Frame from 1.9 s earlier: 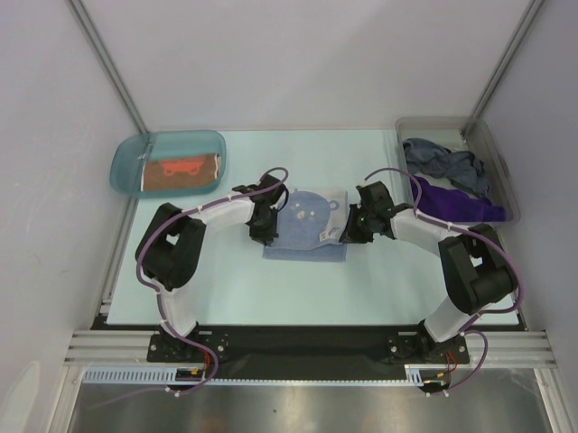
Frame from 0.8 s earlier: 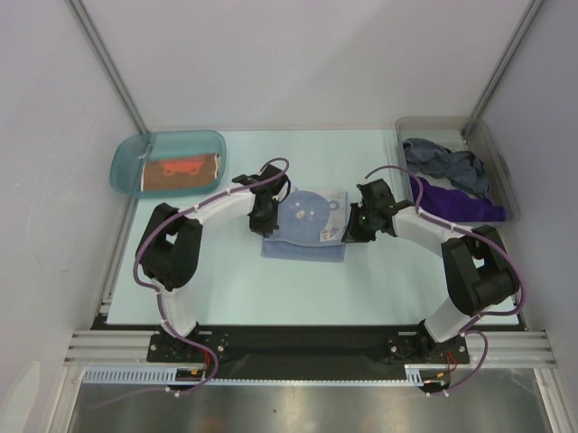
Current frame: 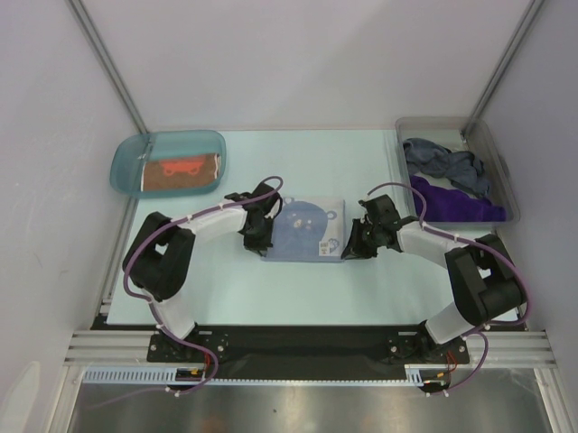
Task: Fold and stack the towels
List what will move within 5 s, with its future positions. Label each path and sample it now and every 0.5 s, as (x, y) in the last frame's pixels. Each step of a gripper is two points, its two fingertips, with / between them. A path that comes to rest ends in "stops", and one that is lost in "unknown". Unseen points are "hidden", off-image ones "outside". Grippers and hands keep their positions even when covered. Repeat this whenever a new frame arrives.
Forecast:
robot's left gripper: (264, 254)/(264, 254) (264, 254)/(264, 254) (256, 238)/(270, 239) (254, 187)/(269, 192) (260, 192)/(272, 199) (262, 195)/(271, 200) (270, 194)/(270, 194) (271, 191)/(271, 191) (265, 187)/(275, 193) (266, 190)/(274, 195) (271, 193)/(271, 193)
robot's right gripper: (343, 256)/(344, 256) (344, 257)/(345, 257) (344, 248)/(351, 250) (337, 197)/(346, 196) (342, 200)/(349, 199) (340, 201)/(344, 201) (343, 197)/(343, 197) (344, 192)/(344, 192) stops

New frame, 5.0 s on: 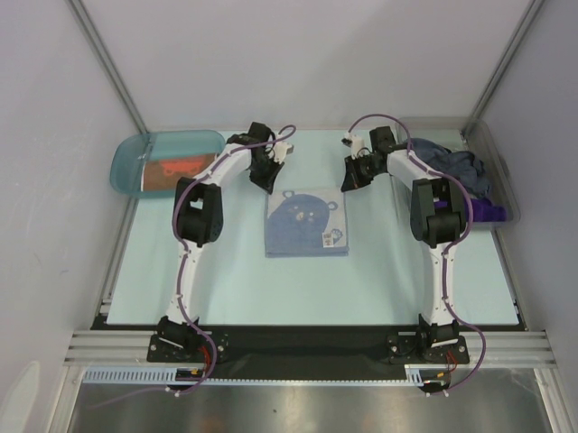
blue and white bear towel: (306, 223) (306, 217) (305, 223) (306, 228) (306, 233) stops
robot's left gripper: (271, 193)/(271, 193) (268, 180)/(268, 180) (266, 193)/(266, 193) (266, 217)/(266, 217) (265, 234)/(265, 234) (266, 241)/(266, 241) (266, 231)/(274, 234) (268, 249)/(277, 250) (259, 239)/(275, 240) (256, 240)/(273, 238) (260, 238)/(276, 236)
robot's right gripper: (343, 190)/(343, 190) (348, 182)/(348, 182) (347, 193)/(347, 193) (348, 214)/(348, 214) (347, 232)/(347, 232) (348, 236)/(348, 236) (347, 231)/(351, 230) (347, 247)/(349, 247) (343, 231)/(345, 231) (346, 227)/(349, 227) (348, 218)/(353, 218)

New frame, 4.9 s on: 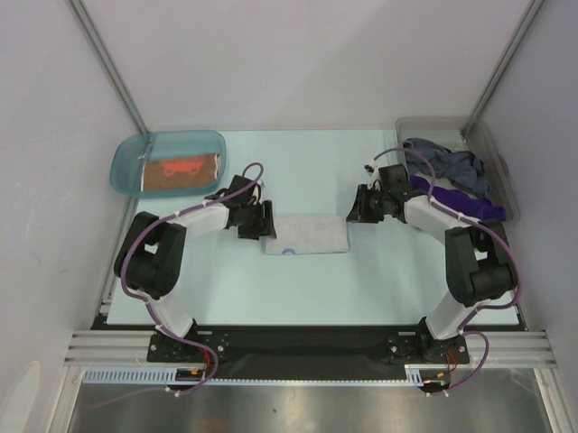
blue and white bear towel: (306, 235) (306, 235) (294, 222) (263, 192) (232, 168) (212, 164) (190, 167) (179, 171) stops
robot's left gripper: (259, 238)/(275, 236) (269, 237)/(276, 236) (270, 225)/(270, 225) (243, 179)/(243, 179) (205, 157)/(205, 157) (178, 160)/(178, 160) (159, 165)/(159, 165) (148, 169)/(151, 169) (144, 157)/(165, 152) (242, 180)/(272, 183) (241, 198)/(270, 200)
robot's right gripper: (348, 219)/(352, 220) (350, 217)/(354, 218) (348, 211)/(354, 211) (337, 208)/(360, 209) (332, 207)/(354, 209) (330, 207)/(353, 209) (329, 209)/(352, 211) (328, 209)/(351, 211) (328, 206)/(351, 208) (403, 143)/(431, 154) (437, 180)/(453, 196)

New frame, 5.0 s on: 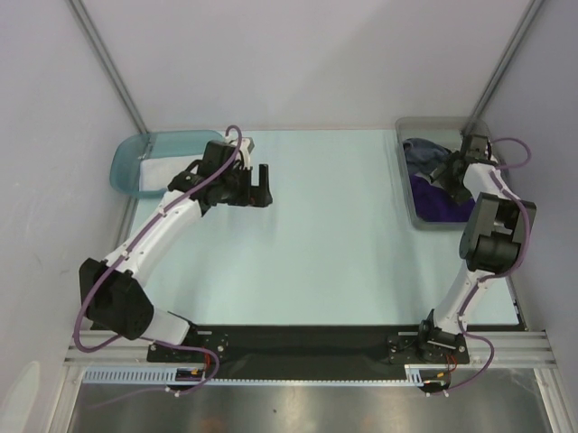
purple towel: (452, 204) (443, 192) (316, 217) (281, 268) (279, 281) (300, 281) (313, 281) (313, 281) (324, 281) (323, 278) (318, 278)
robot's left gripper: (241, 198)/(270, 200) (239, 196)/(268, 196) (229, 186)/(256, 182) (222, 234)/(247, 229) (210, 254)/(232, 241) (254, 252)/(272, 245) (252, 228)/(275, 222) (234, 264)/(251, 258) (261, 230)/(261, 230) (271, 223)/(271, 223) (229, 257)/(245, 250)
robot's right gripper: (435, 182)/(451, 198) (435, 171)/(435, 171) (353, 164)/(353, 164) (341, 272)/(353, 271) (305, 238)/(317, 234) (352, 269)/(352, 269) (335, 250)/(346, 249) (274, 232)/(284, 226) (289, 224)/(289, 224) (321, 206)/(327, 205) (287, 232)/(297, 227)

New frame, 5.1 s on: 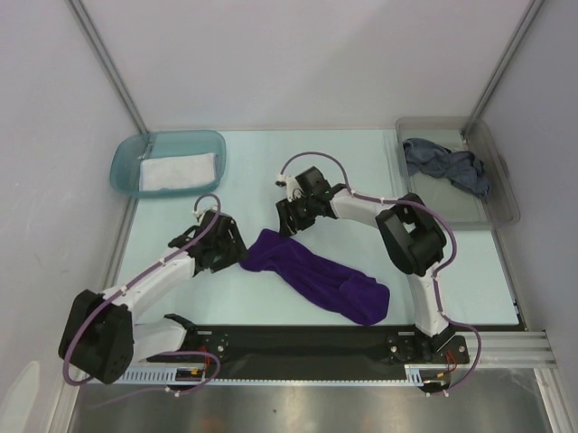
purple towel: (316, 278) (317, 278) (322, 273) (339, 266) (333, 268) (332, 268) (332, 268) (326, 218) (331, 216) (330, 229) (329, 225)
robot's left gripper: (228, 263)/(247, 254) (243, 259)/(245, 258) (267, 228)/(267, 228) (268, 237)/(268, 237) (252, 256)/(252, 256) (253, 254)/(253, 254) (253, 252)/(253, 252) (263, 179)/(263, 179) (254, 204)/(254, 204) (246, 170)/(246, 170) (271, 142)/(271, 142)
robot's right gripper: (281, 236)/(290, 231) (275, 240)/(283, 235) (300, 226)/(300, 226) (307, 238)/(318, 234) (315, 214)/(328, 210) (316, 227)/(325, 222) (320, 228)/(321, 227) (349, 171)/(349, 171) (422, 189)/(422, 189) (442, 161)/(442, 161) (415, 131)/(415, 131)

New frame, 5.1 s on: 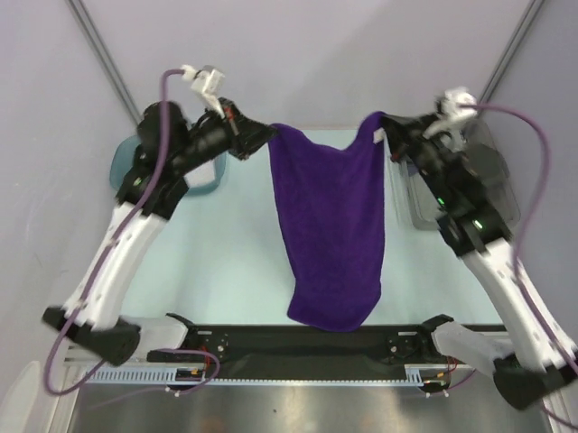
purple towel: (329, 224) (310, 195) (310, 202) (311, 215) (312, 228) (312, 230) stops
robot's left gripper: (276, 128)/(276, 128) (263, 119)/(263, 119) (264, 134)/(264, 134) (268, 170)/(268, 170) (269, 206)/(269, 206) (269, 221)/(269, 221) (269, 241)/(269, 241) (266, 260)/(273, 261) (258, 257)/(270, 258) (259, 264)/(268, 265) (267, 264)/(271, 263)
robot's right gripper: (383, 115)/(383, 115) (352, 117)/(352, 117) (352, 133)/(352, 133) (364, 164)/(364, 164) (363, 204)/(363, 204) (358, 220)/(358, 220) (359, 238)/(359, 238) (363, 258)/(366, 259) (359, 247)/(369, 249) (358, 263)/(366, 265) (355, 264)/(360, 265)

